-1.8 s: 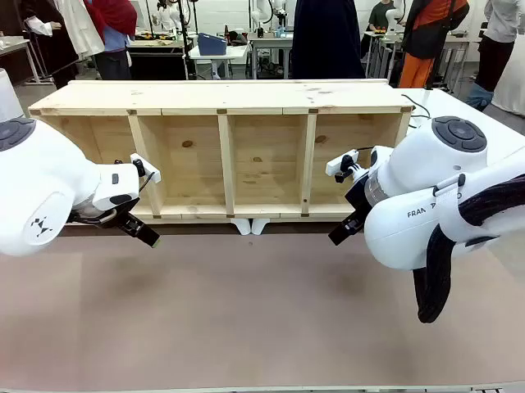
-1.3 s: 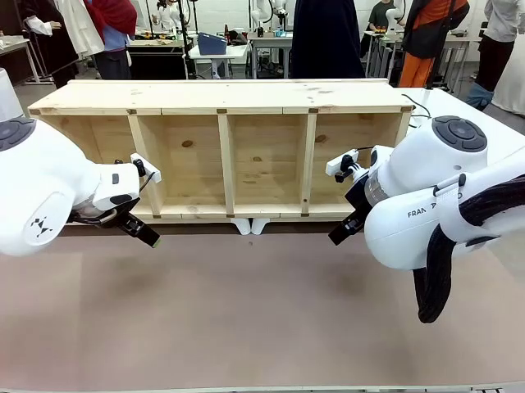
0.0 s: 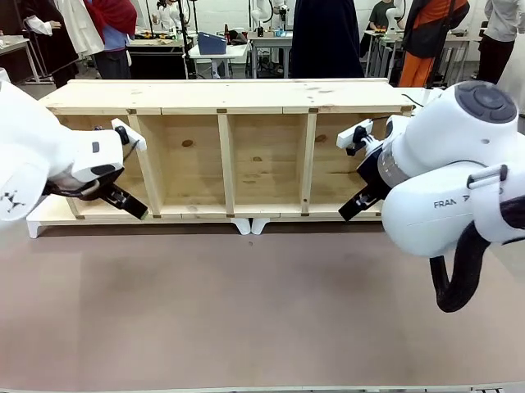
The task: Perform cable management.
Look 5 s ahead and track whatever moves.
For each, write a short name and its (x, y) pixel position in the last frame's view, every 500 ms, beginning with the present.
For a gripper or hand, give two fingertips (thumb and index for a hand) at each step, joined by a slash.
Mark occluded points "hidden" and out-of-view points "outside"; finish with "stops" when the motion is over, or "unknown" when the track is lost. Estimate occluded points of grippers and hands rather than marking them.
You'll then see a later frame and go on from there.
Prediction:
robot's left gripper: (147, 216)/(118, 198) (120, 177)/(85, 156) (73, 157)/(27, 132) (25, 145)/outside (16, 149)/outside stops
robot's right gripper: (374, 196)/(345, 216) (392, 159)/(355, 180) (441, 126)/(393, 146) (484, 123)/(429, 141) (487, 128)/(432, 146) stops

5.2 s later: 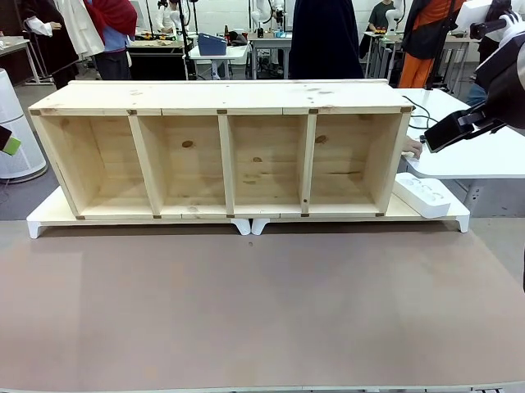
human hand: (408, 154)/(418, 159) (408, 154)/(417, 160) (409, 157)/(418, 161) (411, 161)/(422, 159) (408, 159)/(418, 159) (409, 155)/(420, 154) (357, 129)/(369, 129) (304, 104)/(318, 104) (262, 84)/(277, 84) outside outside

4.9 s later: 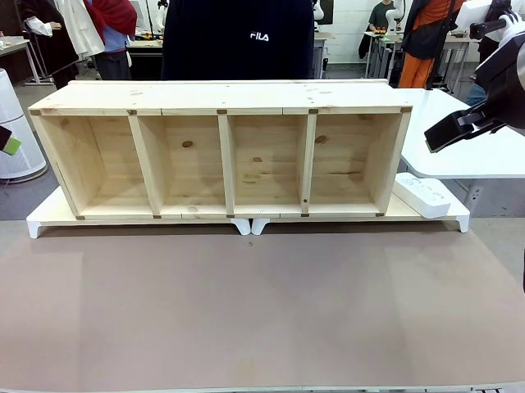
black power cable with plug: hidden hidden hidden hidden (176, 234) (175, 241) (176, 254) (176, 265) (154, 271) (148, 272) (148, 271)

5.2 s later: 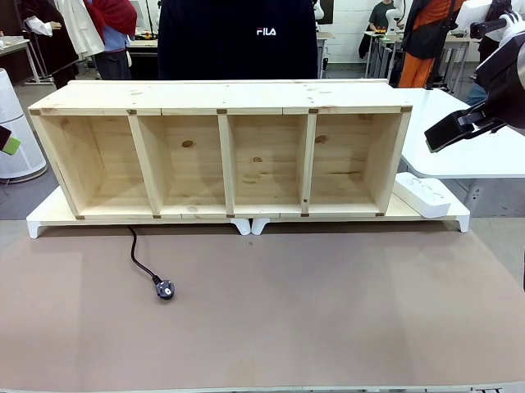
robot's right gripper: (487, 128)/(432, 146) (483, 129)/(428, 147) (425, 137)/(377, 161) (357, 162)/(314, 185) (287, 185)/(246, 204) (243, 214)/(204, 233) (218, 240)/(179, 260) (206, 252)/(168, 272) stops

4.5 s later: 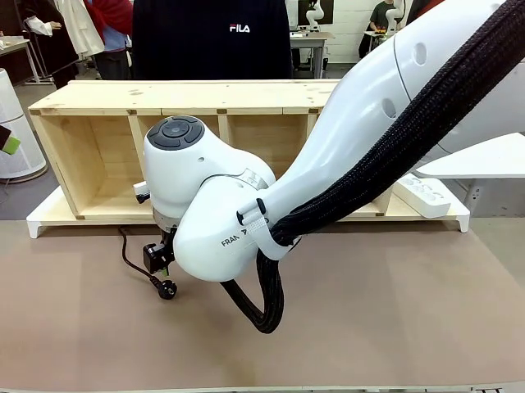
robot's right gripper: (204, 252)/(166, 272) (203, 254)/(165, 273) (182, 271)/(146, 293) (178, 272)/(142, 293) (173, 276)/(139, 296) (168, 277)/(146, 290) (160, 281)/(159, 282) stops

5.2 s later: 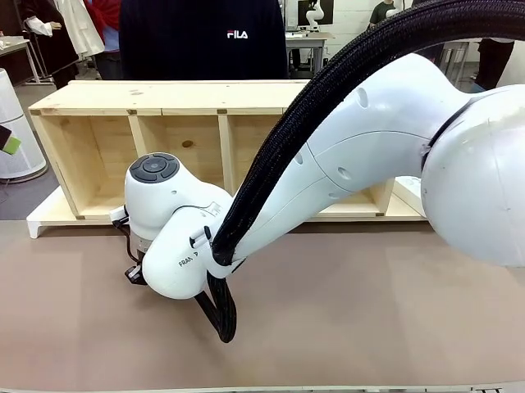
black power cable with plug: (146, 269) (145, 272) (175, 269) (204, 265) (234, 262) (250, 262) (257, 263) (259, 264) (272, 263) (308, 233) (344, 206)
robot's right gripper: (161, 280)/(156, 284) (161, 281)/(155, 285) (177, 282)/(171, 285) (217, 284)/(211, 287) (249, 275)/(242, 278) (276, 277)/(269, 280) (276, 278)/(269, 281) (277, 278)/(270, 281) (291, 279)/(284, 282) (345, 252)/(338, 254) (400, 216)/(392, 216)

